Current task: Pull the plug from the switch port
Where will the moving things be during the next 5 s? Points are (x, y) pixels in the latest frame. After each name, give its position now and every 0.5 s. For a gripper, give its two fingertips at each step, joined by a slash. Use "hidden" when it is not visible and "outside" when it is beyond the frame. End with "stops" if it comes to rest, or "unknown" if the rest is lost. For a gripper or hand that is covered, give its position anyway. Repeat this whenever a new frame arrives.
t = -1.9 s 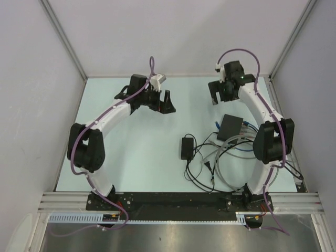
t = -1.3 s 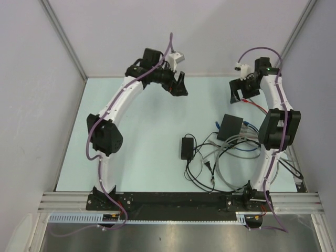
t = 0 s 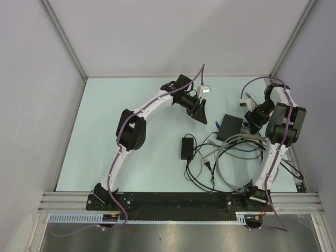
black network switch: (230, 128) (226, 129) (210, 129) (199, 130) stops
black power adapter: (187, 149) (187, 149) (181, 151) (175, 152) stops
blue ethernet cable: (241, 138) (236, 139) (220, 139) (209, 140) stops
red ethernet cable: (259, 120) (256, 121) (241, 121) (232, 121) stops
coiled grey and black cables: (251, 160) (249, 160) (234, 160) (223, 160) stops
robot's left gripper: (203, 120)/(207, 123) (201, 120)/(205, 123) (184, 127)/(189, 130) (170, 117)/(175, 121) (170, 119)/(176, 123) (169, 123)/(175, 128) (169, 116)/(172, 127) (181, 123)/(181, 133) (184, 126)/(183, 134) (186, 129)/(185, 136) (186, 131)/(186, 137)
robot's right gripper: (252, 135)/(256, 130) (249, 134)/(250, 133) (230, 132)/(231, 132) (218, 134)/(223, 130) (215, 118)/(222, 111) (202, 130)/(205, 127) (198, 134)/(199, 133) stops

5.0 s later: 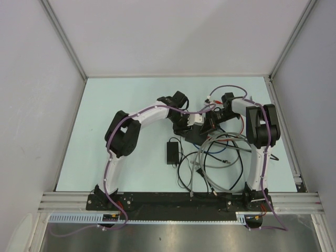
black power adapter: (173, 153) (173, 153) (173, 153) (173, 153) (173, 153) (173, 153) (173, 153) (173, 153) (172, 153) (171, 153) (166, 156)
red ethernet cable: (231, 121) (231, 121) (231, 121) (231, 121) (231, 121) (231, 121) (231, 121) (231, 121) (229, 121) (226, 121) (224, 121)
robot's left gripper: (186, 131)/(186, 137) (186, 133)/(185, 137) (185, 135)/(185, 136) (186, 135)/(186, 136) (186, 135)/(186, 135) (186, 135)/(185, 135) (186, 135)/(186, 135) (185, 135)/(185, 135) (184, 134)/(184, 135) (178, 134)/(178, 134) (167, 138)/(167, 138)

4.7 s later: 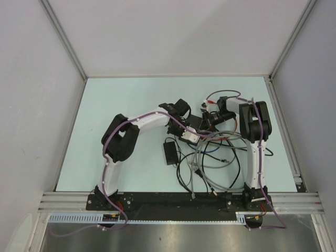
black power adapter: (171, 153) (164, 157) (159, 164) (159, 164) (159, 164) (156, 165) (144, 161) (139, 159) stops
robot's left gripper: (176, 134)/(176, 134) (169, 142)/(169, 142) (140, 131)/(140, 131) (123, 119)/(125, 126) (165, 142)/(167, 154) (161, 156)/(162, 167) (121, 143)/(124, 155) (146, 86)/(157, 103) (176, 112)/(181, 117) (187, 119)/(188, 121) (186, 128)/(186, 128)
robot's right gripper: (196, 136)/(196, 136) (196, 136)/(196, 136) (196, 136)/(196, 136) (201, 133)/(202, 134) (216, 127)/(220, 127) (227, 120)/(233, 119) (231, 119)/(238, 117) (230, 113)/(237, 111) (220, 115)/(223, 114) (214, 122)/(216, 122) (209, 123)/(211, 124)

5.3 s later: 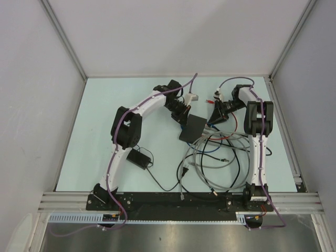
black network switch: (193, 129) (190, 130) (189, 131) (188, 131) (187, 132) stops
blue ethernet cable: (203, 139) (200, 140) (199, 140) (198, 140) (197, 140) (195, 141) (195, 141) (195, 141) (194, 141) (195, 142) (196, 143)
red ethernet cable: (224, 121) (221, 121) (220, 121) (219, 121) (217, 121) (215, 121) (215, 121) stops
coiled grey and black cables: (219, 160) (217, 160) (217, 160) (216, 160) (215, 160) (214, 161) stops
robot's left gripper: (187, 127)/(187, 127) (189, 129)/(189, 129) (188, 134)/(188, 134) (187, 135)/(187, 135) (187, 135)/(187, 135) (186, 136)/(186, 136) (186, 136)/(186, 136) (184, 134)/(185, 134) (182, 131)/(182, 131) stops
robot's right gripper: (208, 123)/(210, 125) (205, 123)/(206, 124) (203, 122)/(205, 124) (203, 123)/(204, 124) (200, 123)/(203, 125) (199, 125)/(200, 125) (200, 125)/(200, 125) (200, 125)/(200, 125) (200, 127)/(200, 127) (203, 127)/(203, 127) (208, 128)/(208, 128)

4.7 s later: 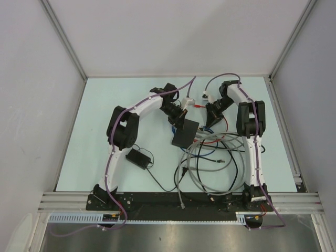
black network switch: (185, 133) (185, 133) (185, 133) (185, 133) (185, 133) (185, 133) (184, 132) (183, 132) (183, 132) (182, 132) (167, 132)
blue ethernet cable: (196, 143) (197, 142) (199, 141) (199, 141) (199, 141) (191, 141) (176, 136) (173, 135) (173, 135) (172, 135) (151, 127)
red ethernet cable: (215, 124) (215, 124) (215, 124) (215, 124) (215, 124) (215, 124) (213, 123) (213, 123) (213, 123) (212, 123) (199, 120)
coiled grey and black cables: (213, 162) (213, 162) (213, 162) (213, 162) (213, 162) (213, 162) (213, 162) (213, 162) (213, 162) (212, 162) (205, 160)
robot's left gripper: (183, 131)/(183, 131) (183, 131)/(183, 131) (164, 120)/(171, 124) (166, 125)/(172, 126) (173, 129)/(176, 130) (166, 130)/(166, 130) (142, 107)/(143, 118) (137, 110)/(147, 117) (143, 127)/(152, 131) (145, 131)/(145, 131) (129, 112)/(129, 112)
robot's right gripper: (207, 128)/(207, 128) (210, 126)/(210, 126) (216, 119)/(220, 119) (204, 109)/(210, 106) (206, 110)/(212, 108) (206, 109)/(212, 108) stops

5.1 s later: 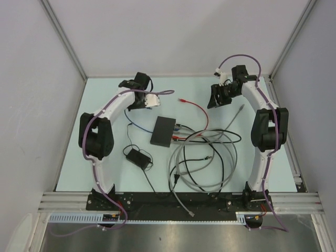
black network switch: (163, 132) (159, 131) (158, 130) (161, 131) (172, 132) (177, 132) stops
blue ethernet cable: (146, 125) (146, 123) (145, 122) (149, 122) (159, 123) (165, 123) stops
red ethernet cable: (195, 120) (190, 119) (187, 119) (190, 120) (198, 123) (204, 124) stops
coiled grey and black cables: (203, 160) (200, 159) (198, 159) (200, 160) (206, 162) (208, 164) stops
robot's left gripper: (128, 107)/(128, 107) (129, 110)/(130, 112) (140, 104)/(140, 104) (150, 122)/(150, 122) (166, 121)/(168, 123) (172, 117)/(172, 117) (175, 130)/(175, 130) stops
robot's right gripper: (208, 108)/(214, 107) (205, 105)/(211, 104) (191, 111)/(195, 111) (190, 113)/(194, 113) (198, 117)/(202, 117) (197, 125)/(200, 126) (193, 128)/(195, 129) (191, 127)/(193, 128) stops

